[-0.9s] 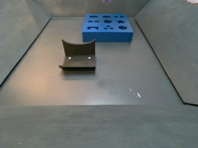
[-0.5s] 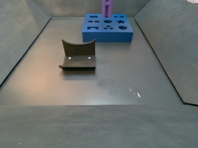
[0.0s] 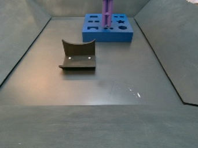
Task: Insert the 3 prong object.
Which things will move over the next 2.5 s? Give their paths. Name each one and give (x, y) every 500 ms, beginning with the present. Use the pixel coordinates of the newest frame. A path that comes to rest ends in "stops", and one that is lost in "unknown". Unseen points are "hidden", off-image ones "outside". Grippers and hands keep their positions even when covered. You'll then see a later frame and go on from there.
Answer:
purple three-prong peg: (108, 7) (109, 9) (109, 9) (110, 10) (111, 14) (110, 16)

